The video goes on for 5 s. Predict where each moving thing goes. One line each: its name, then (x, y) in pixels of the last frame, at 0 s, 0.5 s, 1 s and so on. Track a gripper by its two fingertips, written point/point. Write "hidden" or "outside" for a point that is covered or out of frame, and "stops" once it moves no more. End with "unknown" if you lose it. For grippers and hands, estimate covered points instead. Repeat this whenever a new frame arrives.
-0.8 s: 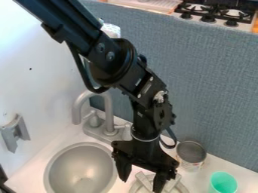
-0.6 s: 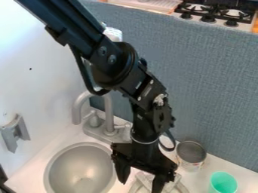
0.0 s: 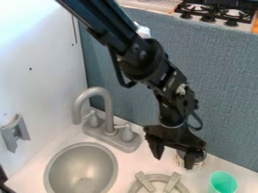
green plastic cup: (223, 187) (223, 187) (223, 187) (222, 187) (222, 188) (211, 186) (194, 181) (174, 184) (161, 185) stops
black robot gripper: (158, 159)/(189, 169) (178, 165)/(208, 177) (195, 170)/(223, 183) (200, 181)/(226, 191) (198, 189)/(214, 191) (194, 189)/(202, 191) (175, 181)/(184, 184) (157, 186)/(166, 188) (145, 188)/(153, 190) (146, 187)/(154, 189) (147, 185)/(158, 187)

